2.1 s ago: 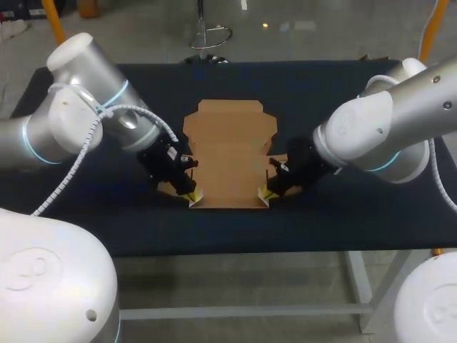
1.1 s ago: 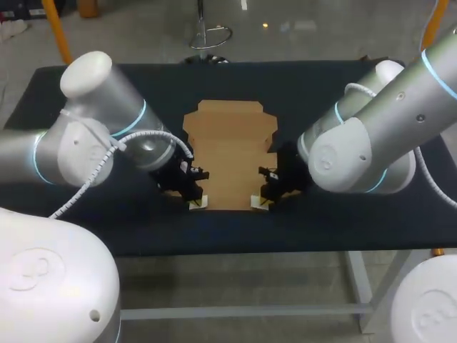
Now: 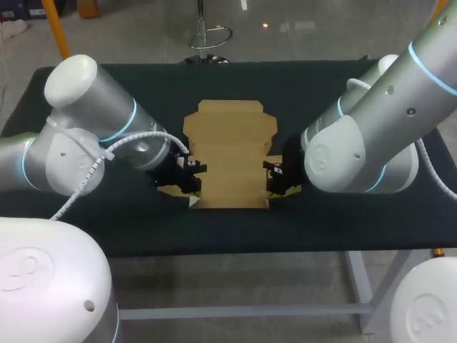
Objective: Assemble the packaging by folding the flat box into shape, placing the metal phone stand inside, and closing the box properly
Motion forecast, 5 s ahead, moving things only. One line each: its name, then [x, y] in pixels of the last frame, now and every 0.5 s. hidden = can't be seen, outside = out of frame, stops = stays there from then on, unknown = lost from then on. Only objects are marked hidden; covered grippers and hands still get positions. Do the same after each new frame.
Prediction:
robot's left gripper: [197, 192] [186, 175] [175, 152] [170, 139] [174, 135] [174, 116] [168, 105] [165, 104] [161, 105] stops
robot's right gripper: [271, 194] [287, 174] [304, 149] [313, 138] [314, 135] [308, 126] [294, 118] [285, 118] [281, 122] [279, 125] [274, 126]

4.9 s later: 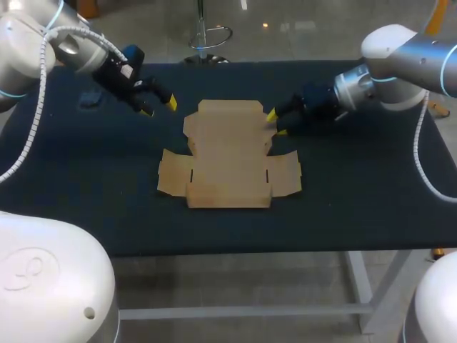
brown cardboard box: [230, 156] [229, 156] [227, 155] [226, 148] [227, 143] [228, 138] [229, 133] [226, 128] [223, 124] [219, 122] [216, 119]
robot's left gripper: [160, 108] [158, 109] [158, 112] [160, 107] [158, 113] [154, 107] [156, 102] [163, 93] [176, 89] [186, 90] [191, 89]
robot's right gripper: [275, 126] [269, 126] [266, 125] [264, 116] [265, 115] [270, 107] [271, 100] [271, 95] [265, 92] [261, 90] [260, 89]

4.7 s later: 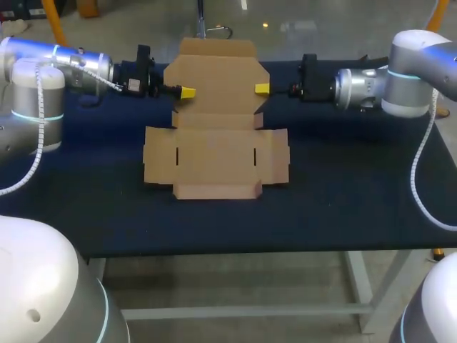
brown cardboard box: [217, 121] [216, 119] [215, 117] [216, 115] [216, 108] [218, 104] [220, 101] [224, 97] [231, 94] [239, 91] [239, 97]
robot's left gripper: [189, 89] [193, 90] [193, 89] [193, 86] [193, 79] [195, 72] [198, 69] [200, 67] [209, 66] [211, 67] [213, 72]
robot's right gripper: [260, 89] [260, 88] [260, 88] [266, 85] [289, 90] [306, 102] [312, 107] [307, 106] [316, 123] [320, 135] [319, 144]

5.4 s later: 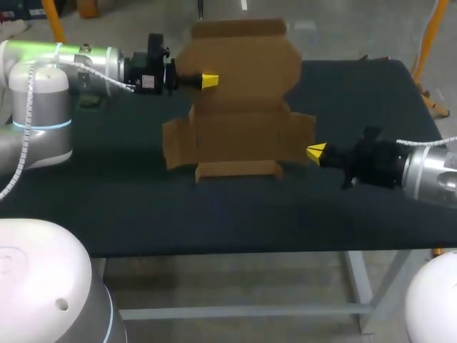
brown cardboard box: [239, 102] [237, 105] [236, 109] [235, 111] stops
robot's left gripper: [211, 78] [209, 81] [210, 85] stops
robot's right gripper: [314, 151] [305, 156] [292, 163] [281, 161] [271, 165] [254, 170] [243, 171] [237, 171] stops

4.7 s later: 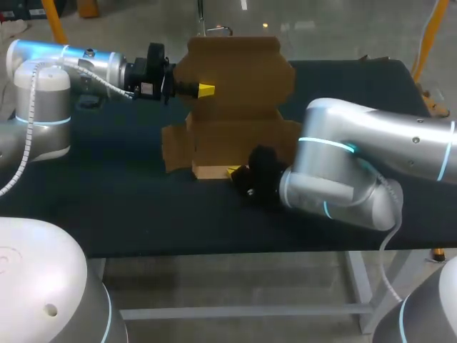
brown cardboard box: [235, 111] [236, 114] [237, 120] [238, 122] stops
robot's left gripper: [208, 88] [209, 91] [210, 104] [212, 110] [211, 115] stops
robot's right gripper: [234, 172] [234, 173] [234, 173] [234, 173] [234, 173] [234, 173] [233, 173] [233, 173] [233, 173] [231, 171] [247, 179]

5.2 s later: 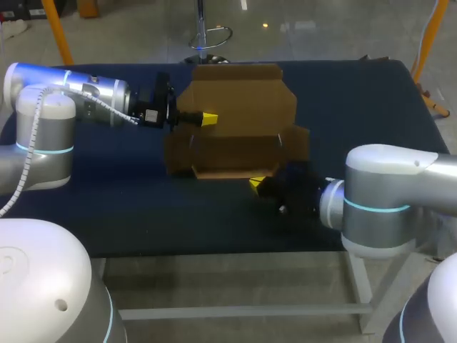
robot's right gripper: [256, 183] [289, 187] [318, 184] [327, 170] [321, 159] [309, 152] [303, 150] [302, 153] [297, 158] [290, 163] [283, 167]

